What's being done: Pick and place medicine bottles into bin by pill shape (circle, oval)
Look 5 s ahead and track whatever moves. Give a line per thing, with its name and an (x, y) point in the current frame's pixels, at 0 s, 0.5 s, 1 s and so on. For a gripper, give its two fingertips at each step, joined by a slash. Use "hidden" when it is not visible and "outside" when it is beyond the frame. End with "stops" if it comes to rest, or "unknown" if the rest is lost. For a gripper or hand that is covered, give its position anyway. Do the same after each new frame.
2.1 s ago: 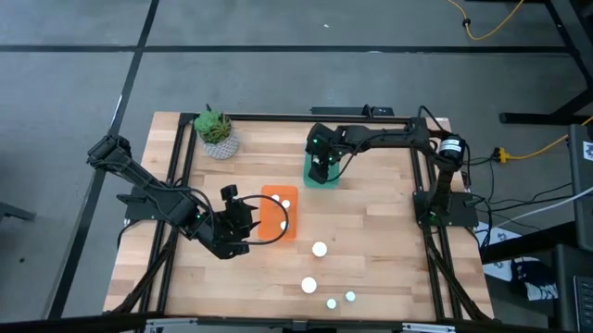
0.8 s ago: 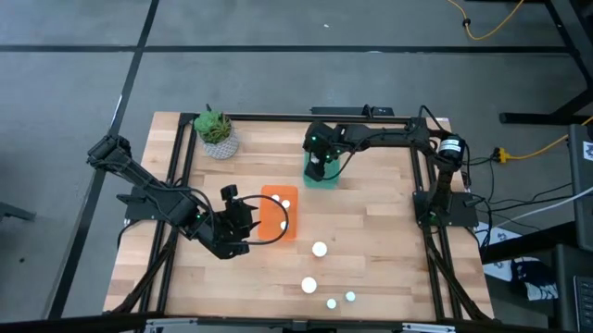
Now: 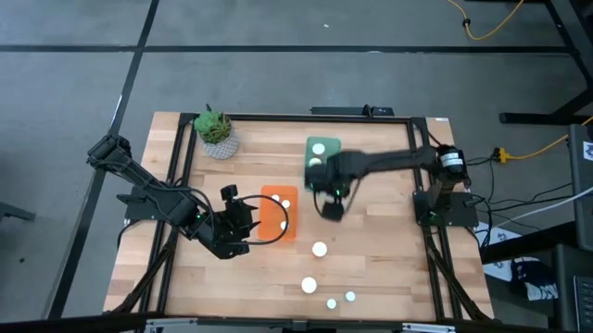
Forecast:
amber bottle with white cap: (319, 249) (319, 249) (319, 249) hidden hidden hidden hidden hidden (330, 163) stops
robot's right gripper: (333, 208)/(338, 192) (339, 245)/(339, 225) (335, 261)/(331, 243) (321, 260)/(316, 242) (319, 256)/(315, 237) (318, 254)/(315, 240) (323, 220)/(324, 206) (329, 169)/(335, 158) (330, 166)/(335, 156) (328, 168)/(333, 158) (325, 167)/(329, 157)

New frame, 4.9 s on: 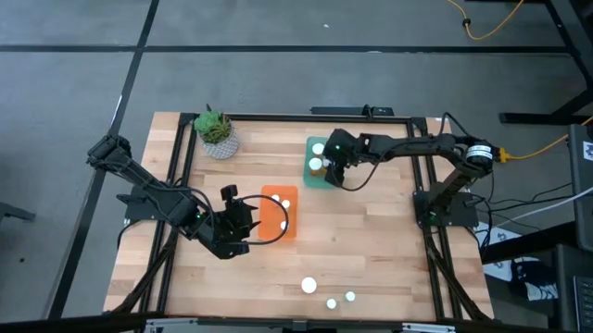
amber bottle with white cap: (309, 285) (309, 285) (309, 285) (309, 285) (309, 285) (309, 285) (309, 285) (310, 284) (315, 279) (320, 273) (326, 268)
robot's left gripper: (258, 209)/(260, 221) (258, 209)/(260, 221) (258, 209)/(260, 221) (258, 209)/(260, 221) (288, 244)/(287, 257) (283, 280)/(279, 291) (290, 290)/(285, 299) (303, 302)/(298, 308) (307, 293)/(303, 299) (312, 283)/(309, 289) (319, 272)/(315, 279)
robot's right gripper: (326, 168)/(330, 158) (325, 169)/(331, 156) (325, 164)/(331, 152) (331, 196)/(335, 181) (367, 220)/(373, 204) (377, 228)/(383, 212) stops

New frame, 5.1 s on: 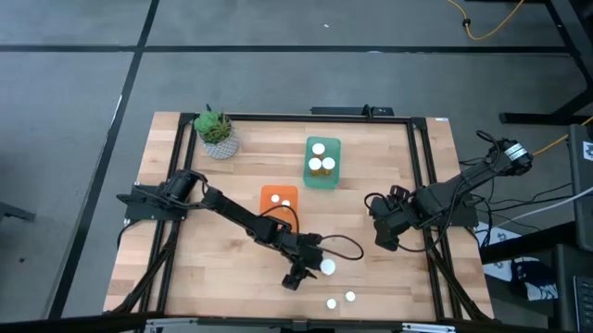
amber bottle with white cap: (327, 266) (330, 266) (332, 265) (332, 265) (332, 266) (332, 266) (331, 266) (331, 265) (331, 248) (331, 204) (328, 178)
robot's left gripper: (319, 272)/(315, 279) (319, 268)/(316, 275) (294, 249)/(293, 255) (267, 226)/(267, 233) stops
robot's right gripper: (377, 228)/(382, 212) (377, 228)/(382, 212) (370, 233)/(374, 217) (360, 253)/(357, 235) (348, 267)/(339, 251) (340, 275)/(330, 259) (334, 275)/(324, 260) (333, 275)/(324, 261) (331, 261)/(325, 249) (328, 207)/(326, 193) (324, 178)/(325, 165)

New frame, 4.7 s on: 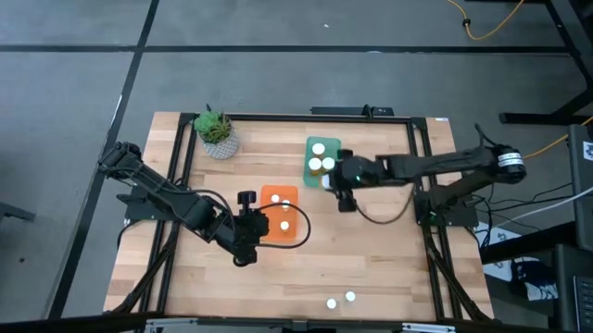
robot's right gripper: (326, 190)/(325, 176) (323, 179)/(324, 167) (320, 180)/(321, 168) (320, 180)/(321, 167) (320, 180)/(322, 166) (351, 202)/(354, 188) (374, 257)/(376, 242) (374, 291)/(374, 274) (370, 301)/(371, 284) (365, 302)/(362, 285) (356, 304)/(351, 287)

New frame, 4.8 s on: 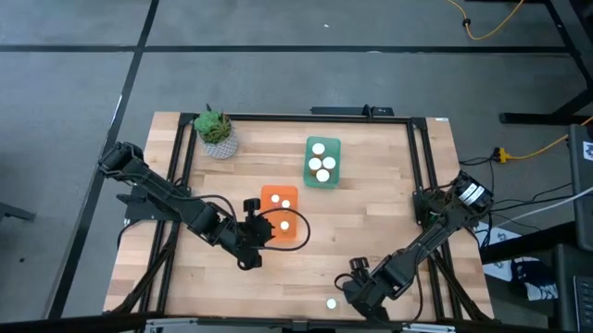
small white-capped bottle: hidden hidden hidden hidden (321, 247) (314, 240) (304, 228) (294, 216) stops
robot's left gripper: (274, 228)/(275, 235) (274, 228)/(275, 235) (274, 228)/(275, 235) (274, 228)/(275, 235) (274, 229)/(275, 235) (265, 238)/(265, 245) (241, 233)/(243, 240) stops
robot's right gripper: (359, 305)/(354, 288) (354, 306)/(348, 289) (352, 305)/(346, 289) (350, 301)/(346, 291) (336, 274)/(333, 266) (301, 238)/(298, 230) (292, 213)/(290, 205) (293, 214)/(292, 206) stops

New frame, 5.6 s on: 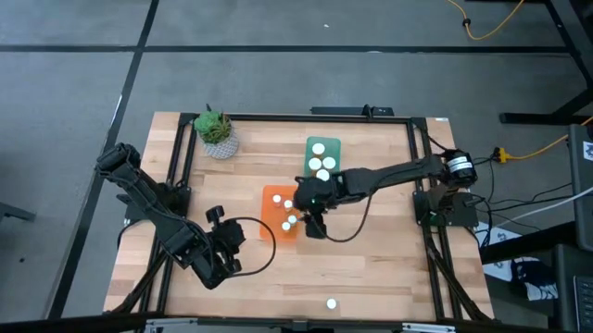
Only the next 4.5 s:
robot's left gripper: (242, 232)/(245, 238) (243, 231)/(245, 238) (246, 227)/(248, 233) (251, 220)/(254, 226) (253, 221)/(256, 227) (276, 233)/(277, 240) (304, 258)/(302, 267) (327, 281)/(320, 296) (327, 287)/(321, 301) (329, 292)/(322, 306)
robot's right gripper: (299, 220)/(299, 210) (350, 252)/(349, 241) (384, 268)/(384, 256) (387, 258)/(390, 246) (389, 253)/(391, 243) (383, 255)/(382, 247) (387, 253)/(388, 245) stops

